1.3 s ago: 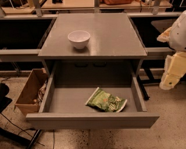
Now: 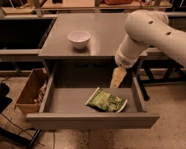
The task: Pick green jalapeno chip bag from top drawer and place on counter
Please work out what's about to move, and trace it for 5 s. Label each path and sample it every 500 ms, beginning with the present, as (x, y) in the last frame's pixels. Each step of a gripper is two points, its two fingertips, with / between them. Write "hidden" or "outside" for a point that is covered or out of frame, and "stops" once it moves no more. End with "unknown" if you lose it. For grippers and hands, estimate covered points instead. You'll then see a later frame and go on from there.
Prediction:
green jalapeno chip bag: (106, 101) (106, 101) (106, 101) (106, 101) (106, 100) (105, 98) (106, 97) (117, 80) (125, 65) (129, 52) (135, 29)
robot gripper: (113, 88)/(117, 71) (105, 96)/(109, 80) (103, 105)/(107, 89) (103, 108)/(107, 92) (103, 107)/(107, 95) (104, 104)/(107, 98) (105, 100)/(107, 97) (116, 82)/(117, 79) (123, 66)/(124, 63) (126, 52)/(127, 49) (131, 29)/(131, 26)

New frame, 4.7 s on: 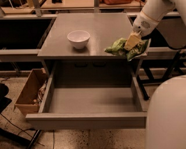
green jalapeno chip bag: (129, 49) (134, 28) (134, 26) (128, 23) (115, 18) (106, 18) (104, 22) (105, 25) (104, 24) (105, 28) (105, 29)
robot gripper: (126, 49)/(126, 46) (131, 29)/(131, 26) (130, 27)/(131, 24) (125, 24)/(125, 21) (113, 19)/(114, 16) (105, 19)/(106, 16) (102, 22)/(103, 19) (102, 24)/(104, 22) (101, 24)/(105, 22) (95, 26)/(108, 24) (97, 21)/(113, 20)

